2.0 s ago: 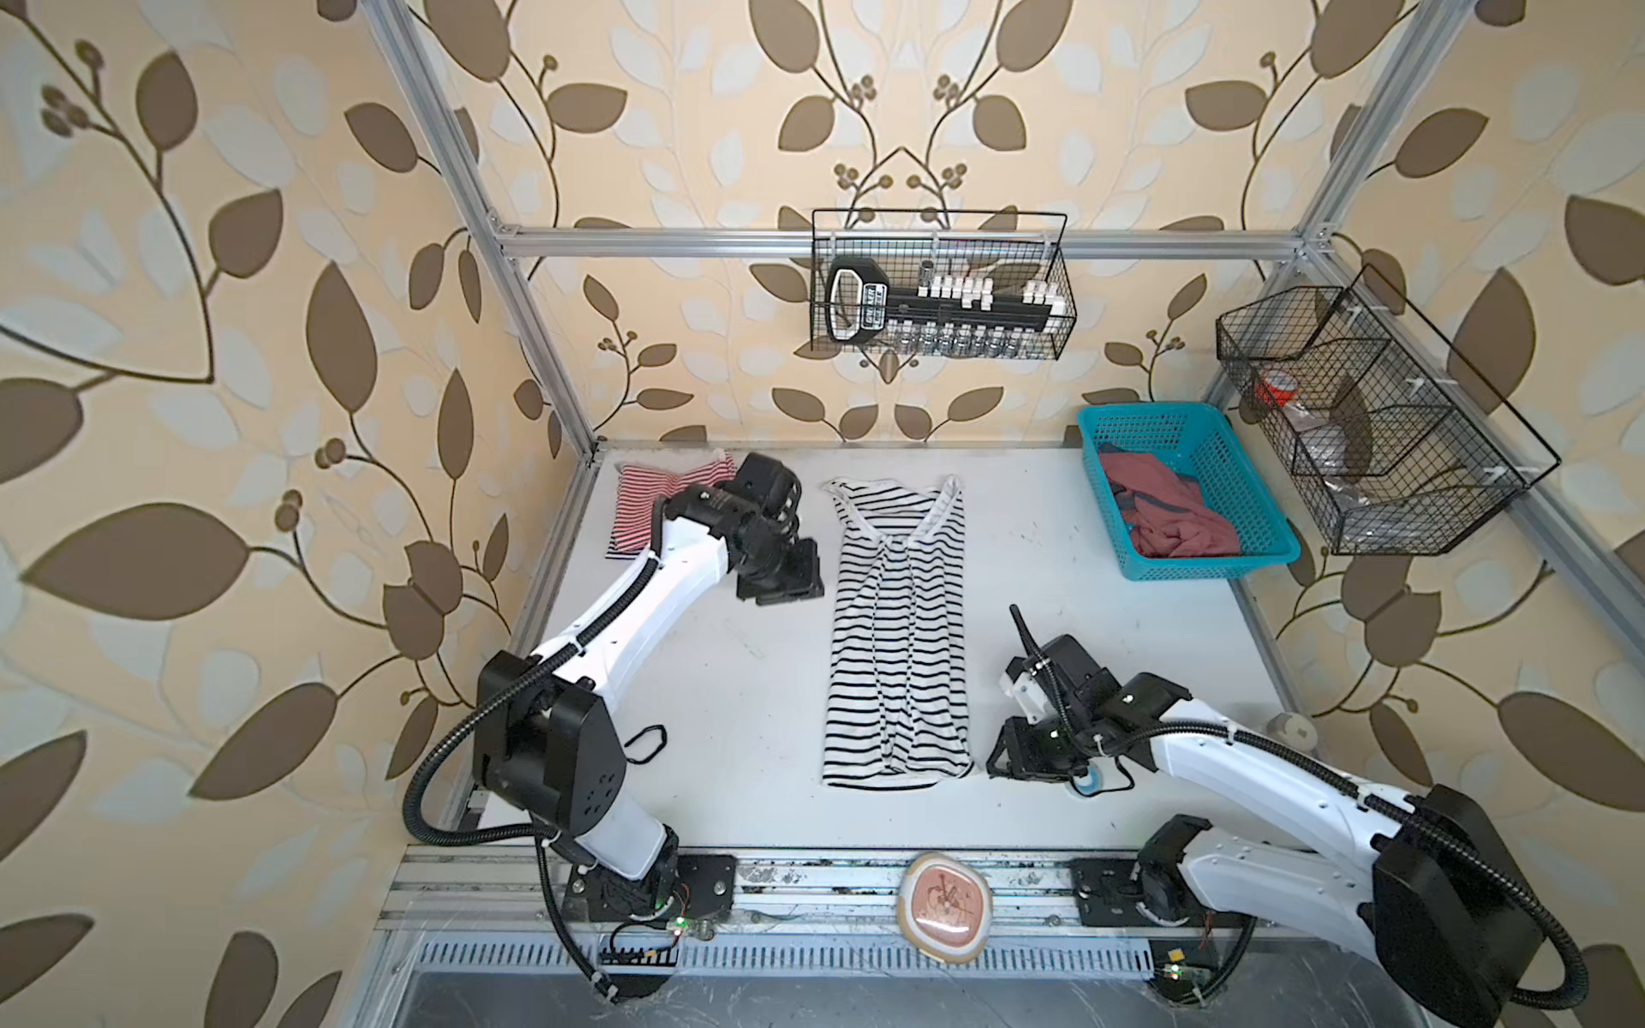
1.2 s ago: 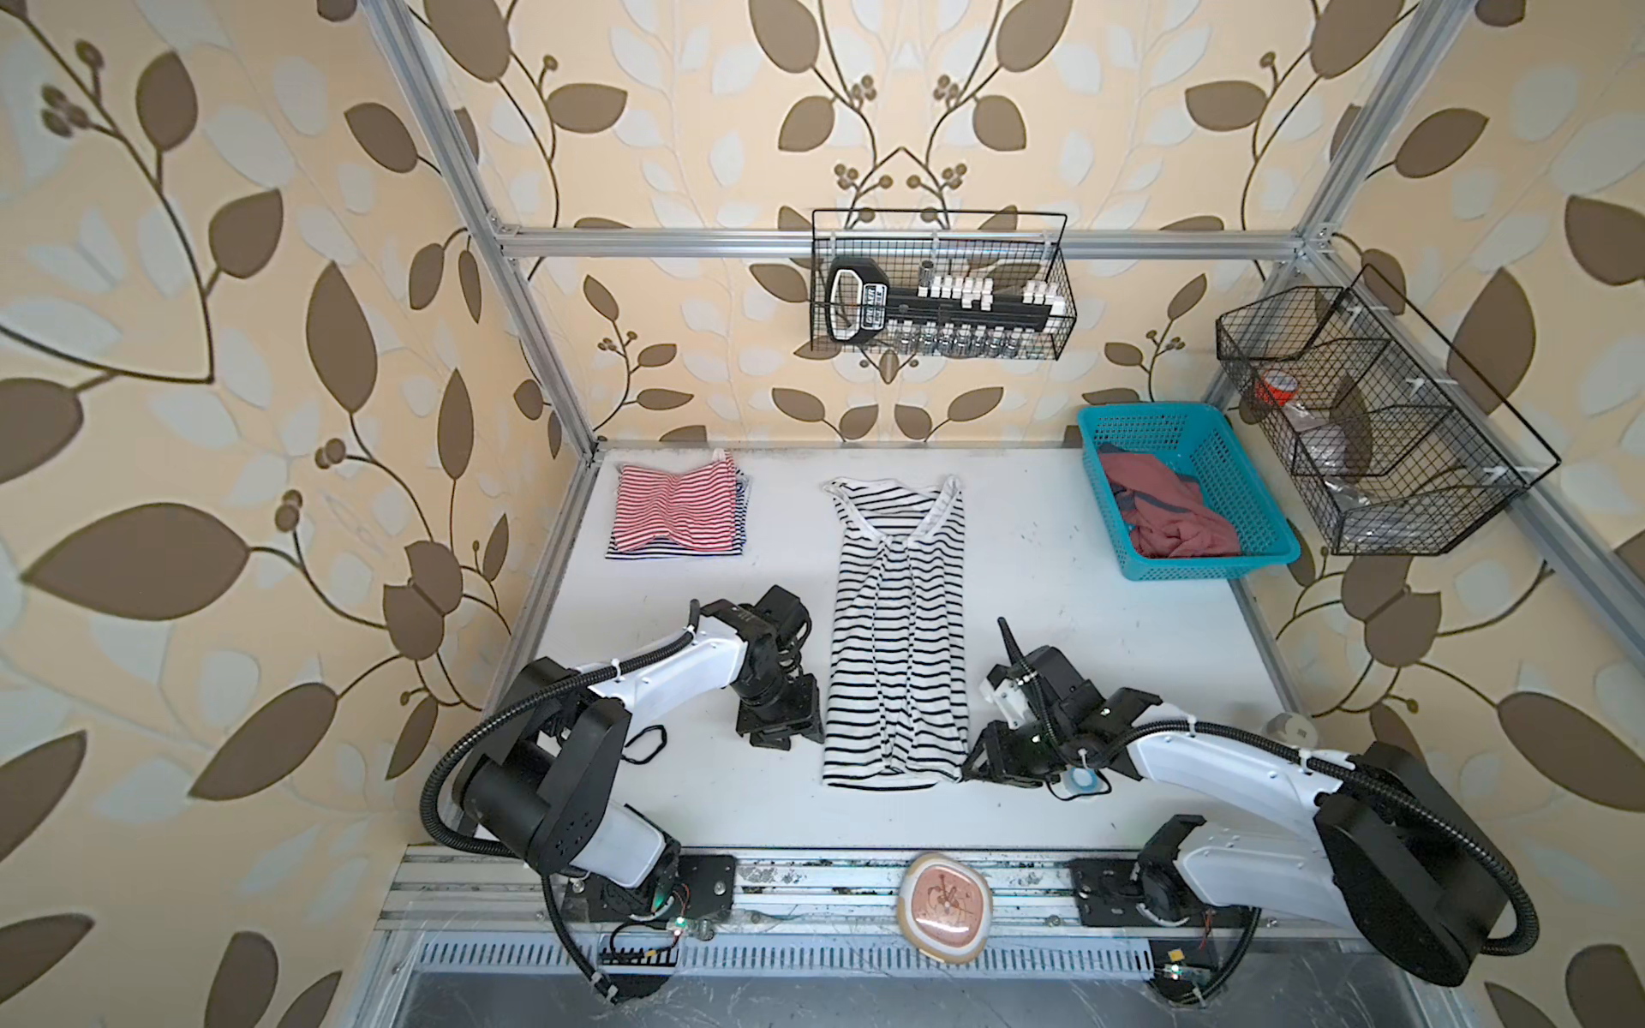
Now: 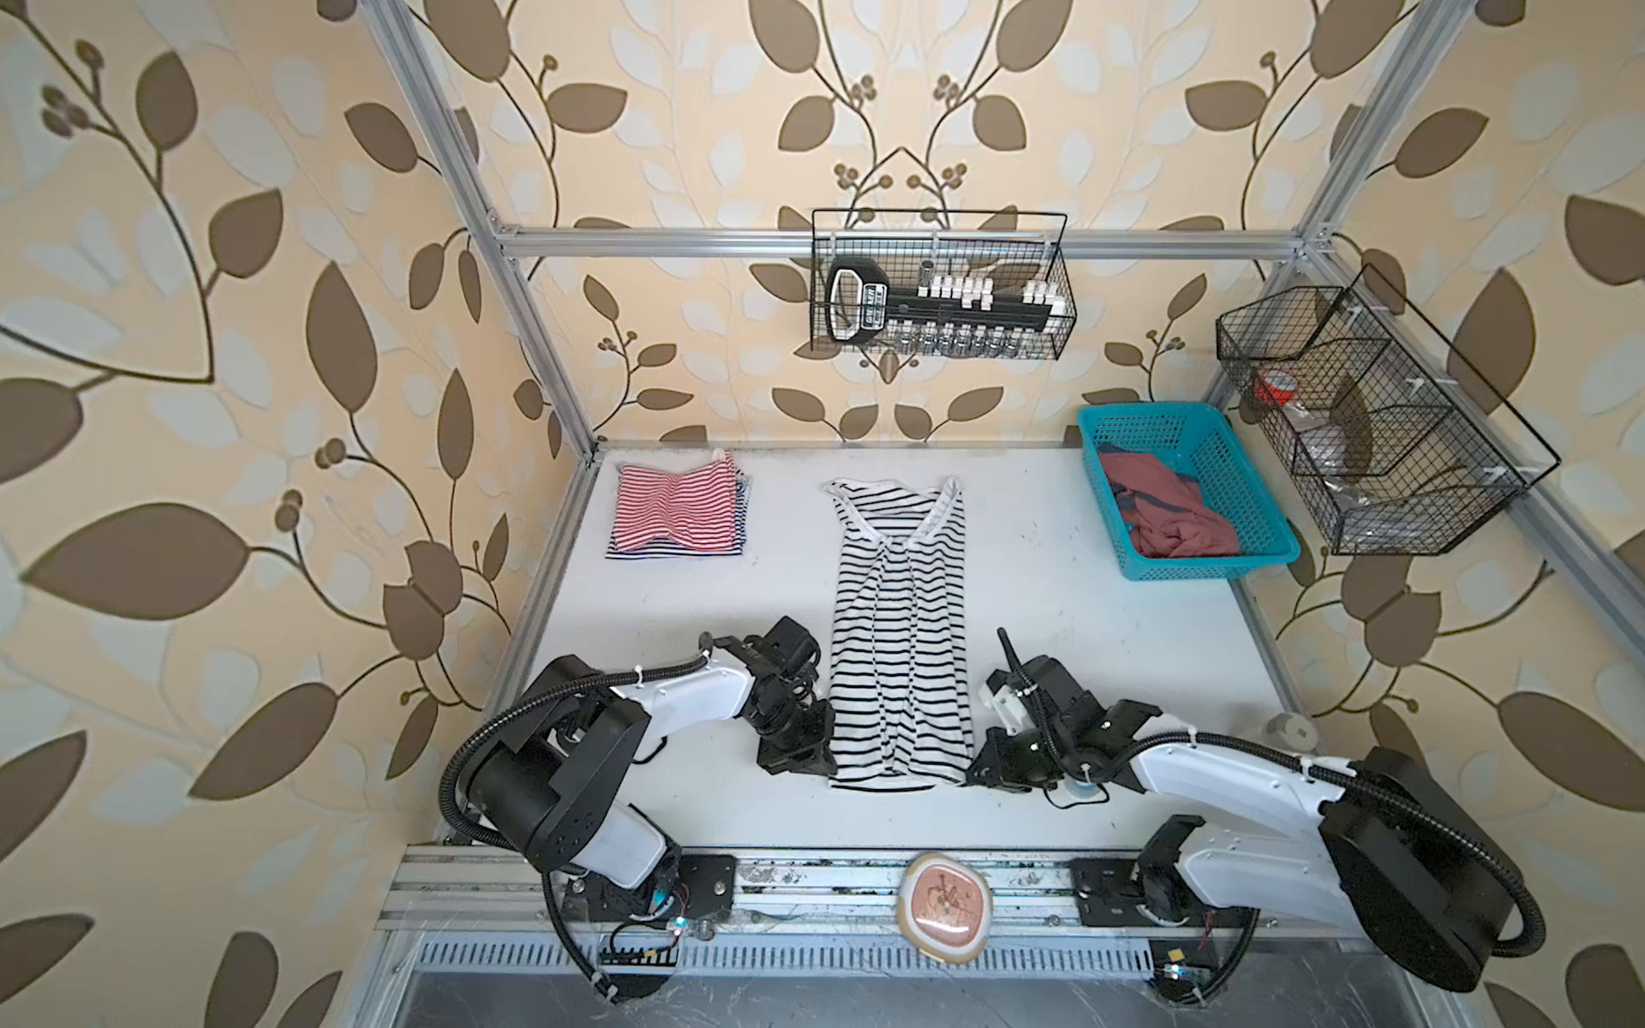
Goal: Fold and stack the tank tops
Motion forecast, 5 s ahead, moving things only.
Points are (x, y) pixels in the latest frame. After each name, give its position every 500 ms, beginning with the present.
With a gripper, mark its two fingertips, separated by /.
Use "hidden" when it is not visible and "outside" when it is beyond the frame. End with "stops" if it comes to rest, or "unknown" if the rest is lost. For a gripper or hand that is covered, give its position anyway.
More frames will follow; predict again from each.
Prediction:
black and white striped tank top: (900, 635) (902, 632) (902, 598) (900, 583) (900, 567) (900, 552) stops
robot's left gripper: (833, 771)/(834, 771) (838, 749)/(839, 749) (842, 677)/(843, 677) (839, 621)/(840, 621) (844, 590)/(845, 589) (850, 567)/(851, 566) (852, 569)/(852, 569) (831, 558)/(844, 545) (821, 537)/(827, 532) (860, 591)/(860, 591) (856, 605)/(857, 605)
robot's right gripper: (969, 778)/(970, 778) (974, 772)/(975, 772) (974, 704)/(974, 705) (968, 653)/(969, 653) (961, 611)/(962, 611) (965, 590)/(965, 590) (959, 585)/(960, 585) (955, 562)/(966, 570) (947, 563)/(954, 566) (907, 592)/(908, 592) (915, 567)/(916, 567)

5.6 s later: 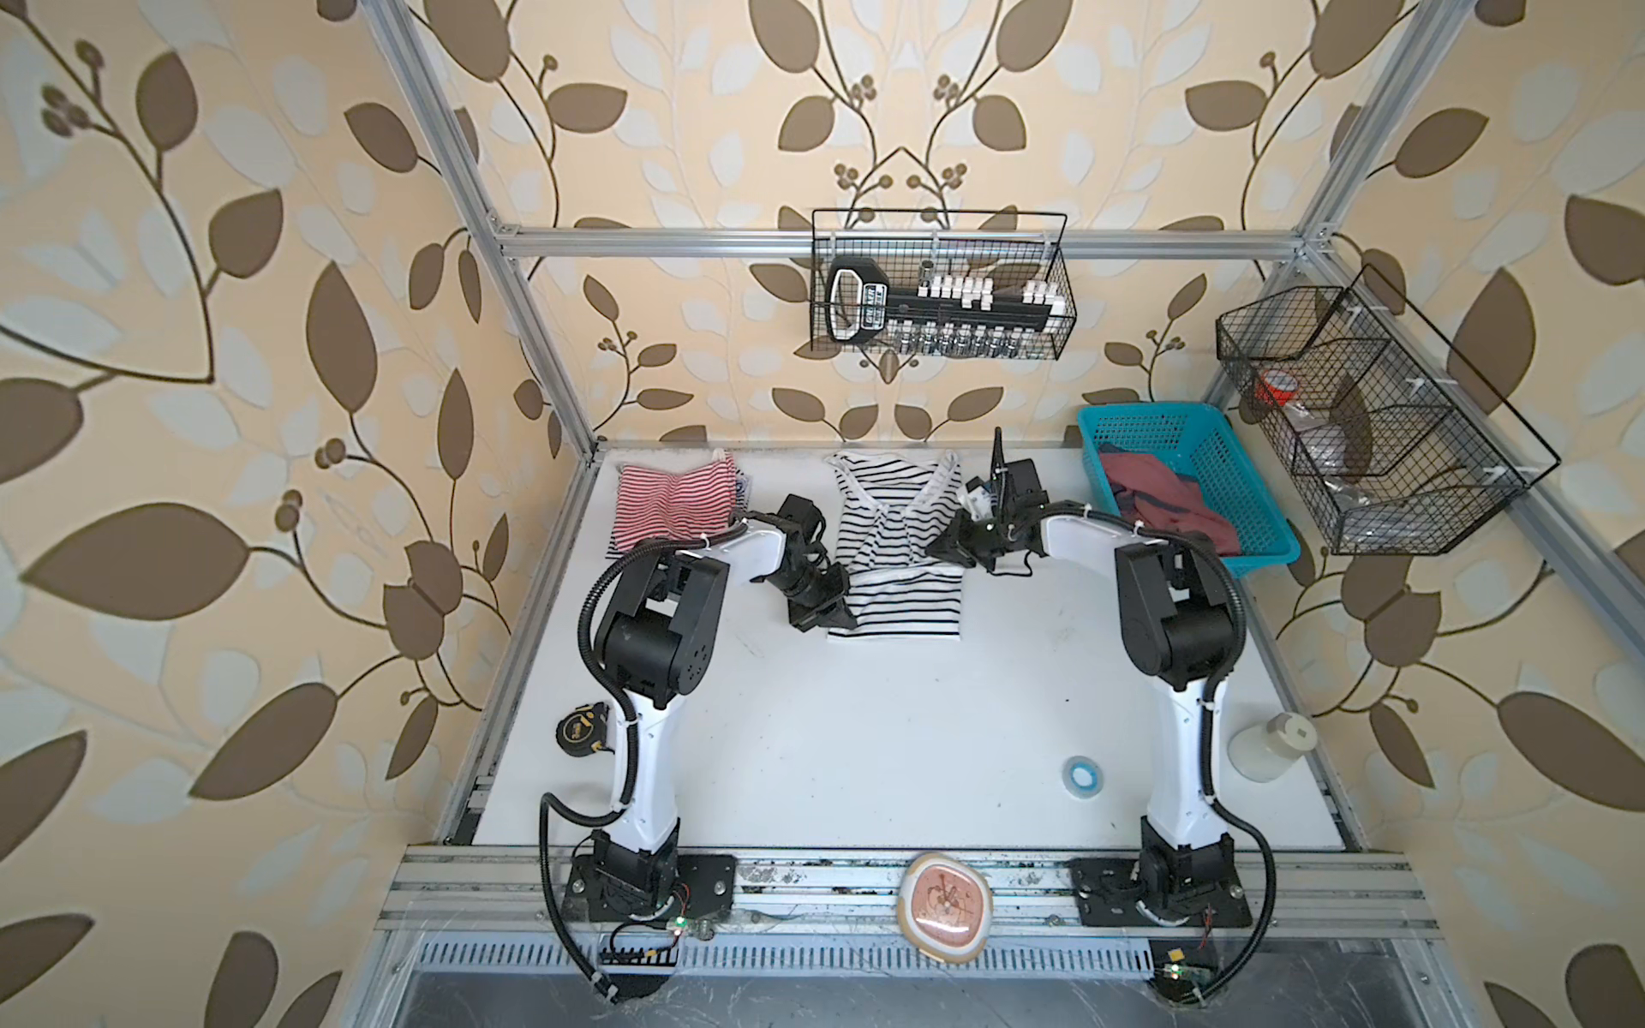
black and white striped tank top: (897, 545) (893, 556) (904, 580) (911, 595) (912, 599) (912, 606) (912, 617) (917, 640) (925, 646) (927, 627) (924, 628)
robot's left gripper: (856, 626)/(856, 626) (860, 645)/(861, 644) (840, 674)/(840, 674) (819, 671)/(835, 663) (827, 700)/(850, 687) (842, 700)/(863, 686) (855, 702)/(856, 702) (850, 725)/(851, 725) (849, 697)/(850, 697) (864, 630)/(865, 630) (882, 597)/(883, 596)
robot's right gripper: (926, 549)/(929, 550) (916, 622)/(919, 623) (923, 656)/(924, 656) (945, 659)/(966, 661) (974, 711)/(998, 718) (960, 701)/(981, 710) (968, 711)/(969, 711) (975, 740)/(976, 740) (984, 730)/(985, 731) (994, 678)/(994, 679) (992, 652)/(993, 652)

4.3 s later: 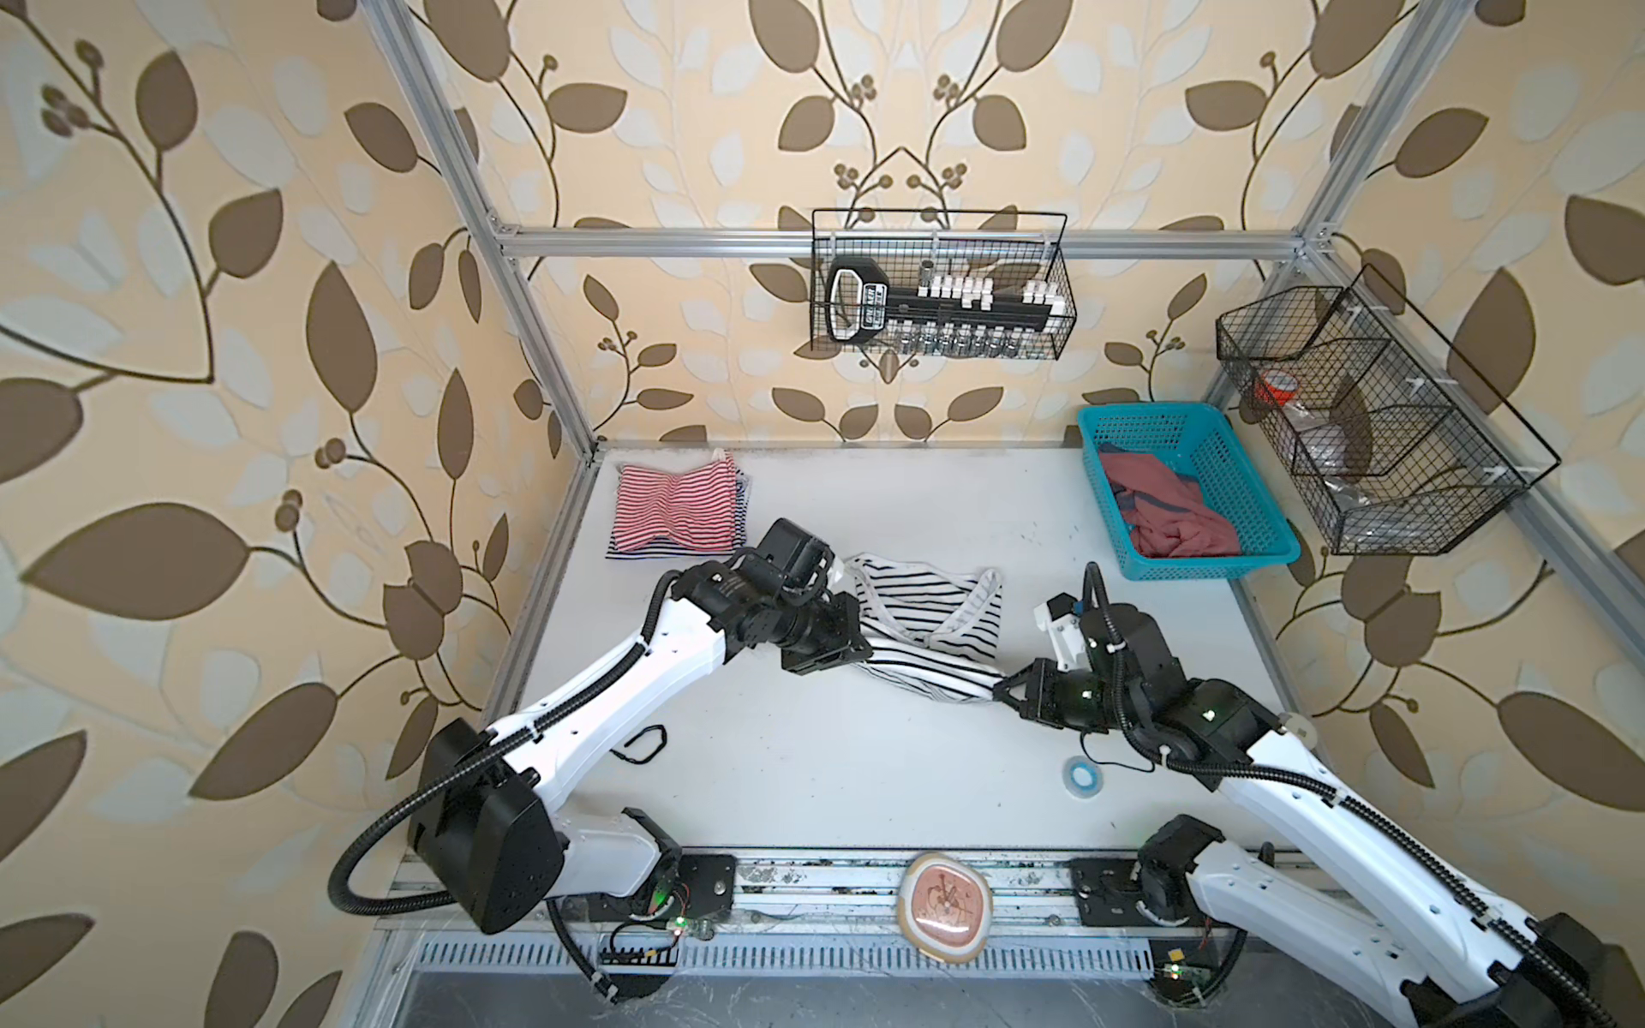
robot's left gripper: (866, 651)/(867, 651) (876, 611)/(877, 611) (881, 586)/(882, 585) (876, 569)/(881, 566) (850, 526)/(868, 514) (898, 564)/(899, 564) (893, 573)/(893, 573) (879, 560)/(879, 560) (880, 553)/(880, 553) (884, 616)/(885, 616) (870, 594)/(886, 588)
robot's right gripper: (995, 692)/(996, 692) (994, 662)/(994, 662) (989, 632)/(989, 632) (979, 611)/(983, 615) (989, 560)/(1002, 571) (949, 598)/(950, 598) (942, 607)/(942, 607) (946, 596)/(947, 597) (927, 586)/(932, 591) (936, 664)/(942, 670) (948, 623)/(955, 629)

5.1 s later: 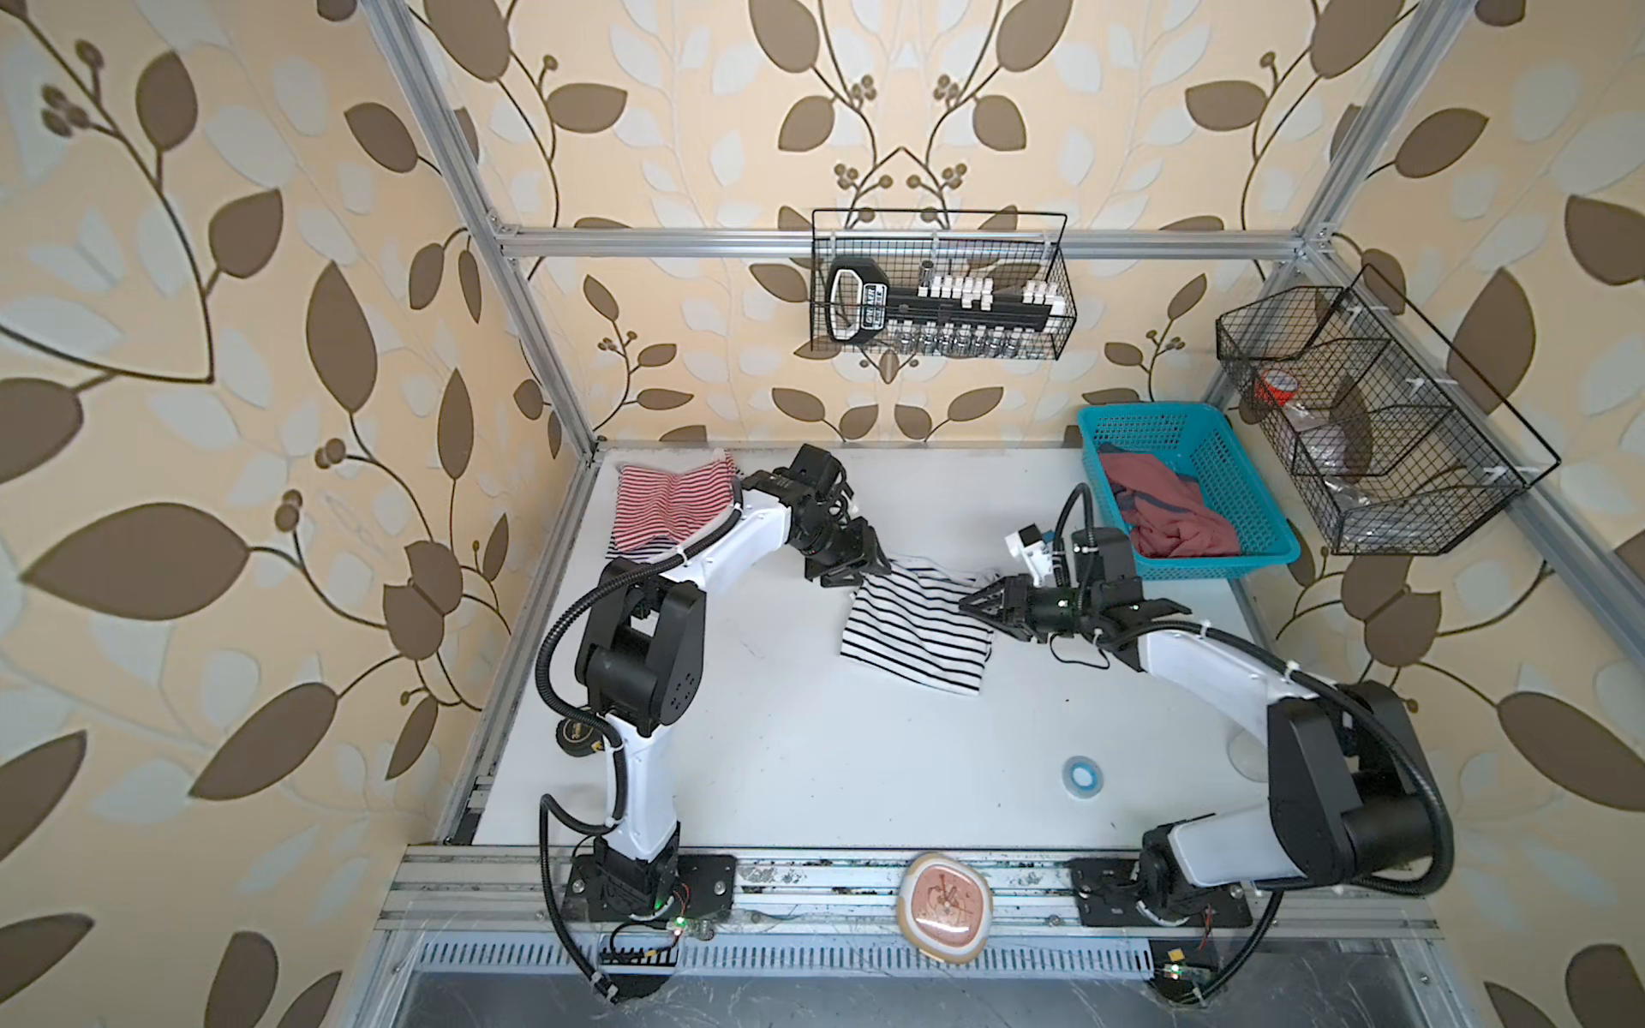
black and white striped tank top: (918, 625) (919, 623) (920, 622) (922, 625) (927, 627) (928, 629) (871, 581) (809, 528) (774, 507) (723, 490) (714, 497)
robot's left gripper: (862, 580)/(887, 570) (842, 592)/(874, 582) (854, 592)/(886, 581) (866, 594)/(897, 583) (883, 603)/(906, 594) (896, 609)/(898, 609) (854, 554)/(857, 554) (779, 494)/(782, 493) (749, 473)/(752, 473) (726, 451)/(729, 451) (699, 455)/(701, 454)
robot's right gripper: (961, 605)/(970, 612) (1004, 610)/(1020, 622) (998, 634)/(1018, 650) (978, 619)/(996, 634) (965, 612)/(981, 625) (963, 610)/(978, 623) (1002, 590)/(1019, 605) (1010, 604)/(1027, 620) (1009, 609)/(1025, 625) (1004, 612)/(1020, 628) (997, 616)/(1013, 631)

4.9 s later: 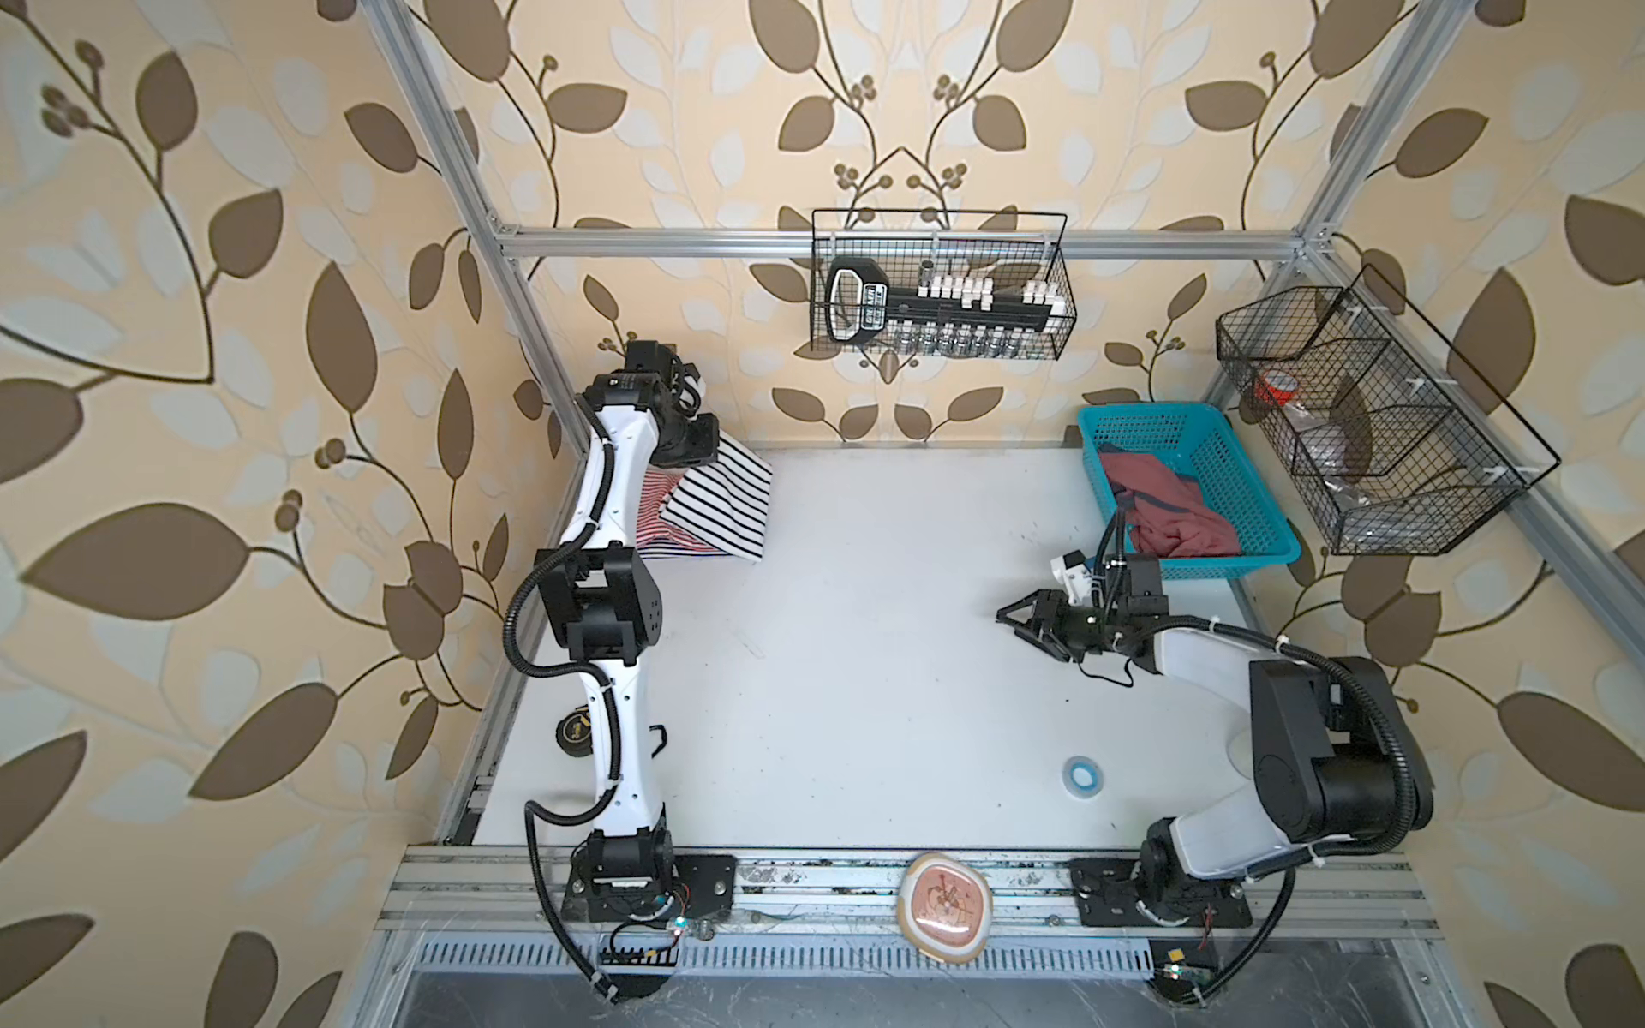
black and white striped tank top: (717, 496) (702, 501) (687, 505) stops
robot's left gripper: (710, 456)/(712, 456) (669, 456)/(672, 455) (663, 491)/(667, 490) (634, 486)/(654, 480) (608, 472)/(644, 462) (587, 430)/(630, 416) (735, 440)/(772, 429) (826, 502)/(860, 496) (837, 524)/(870, 518) stops
robot's right gripper: (999, 615)/(1015, 630) (989, 624)/(1005, 640) (965, 632)/(983, 647) (956, 630)/(975, 644) (955, 627)/(973, 641) (1008, 569)/(1028, 582) (1129, 474)/(1160, 489) (1139, 508)/(1171, 521) (1162, 507)/(1200, 515) (1171, 529)/(1186, 531) (1183, 504)/(1184, 504)

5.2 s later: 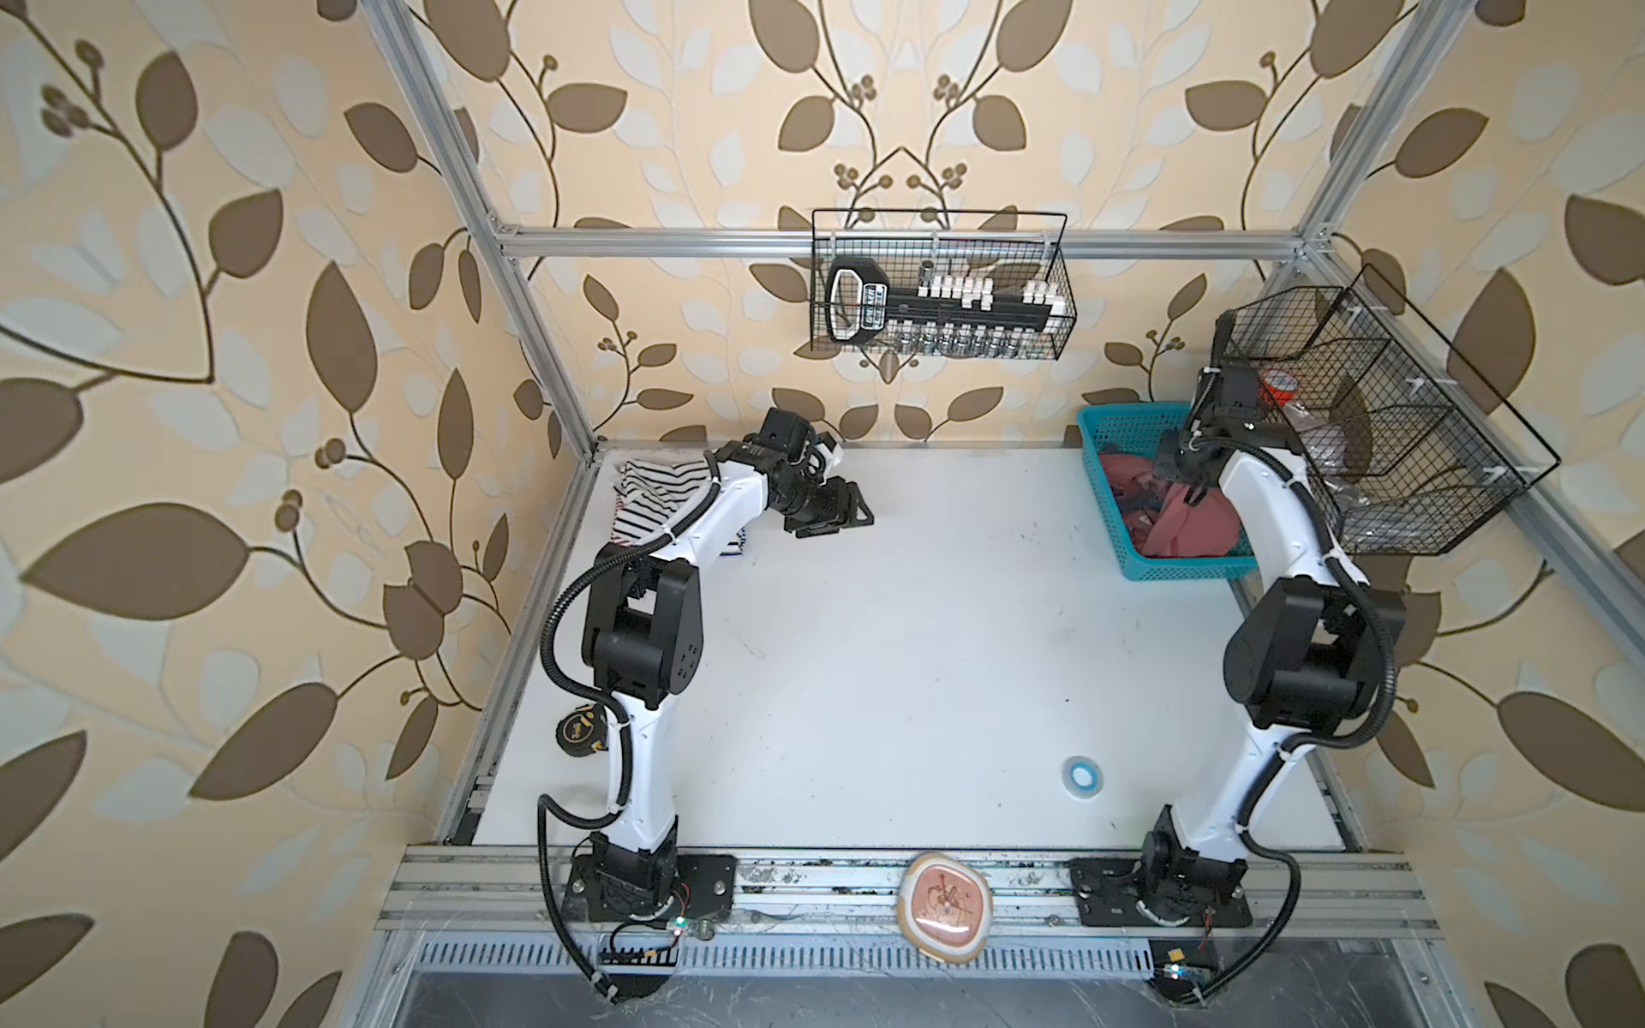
dusty red tank top: (1175, 509) (1180, 478) (1092, 524) (956, 655) (956, 655) (956, 655) (956, 655) (956, 653) (954, 651) (950, 601) (959, 542)
robot's left gripper: (842, 528)/(873, 521) (841, 519)/(872, 512) (829, 509)/(863, 503) (810, 515)/(847, 511) (847, 591)/(884, 596) (848, 674)/(881, 690) (850, 686)/(885, 703) (855, 689)/(879, 700) (854, 684)/(855, 684) (799, 577)/(800, 577) (776, 472)/(776, 471)
robot's right gripper: (1183, 464)/(1184, 464) (1208, 360)/(1209, 360) (1161, 315)/(1162, 315) (904, 522)/(913, 522) (952, 530)/(985, 527) (989, 733)/(1011, 731) (1010, 793)/(1039, 794) (981, 784)/(1011, 788) (1003, 789)/(1004, 789) (1092, 641)/(1093, 642) (1140, 502)/(1140, 501)

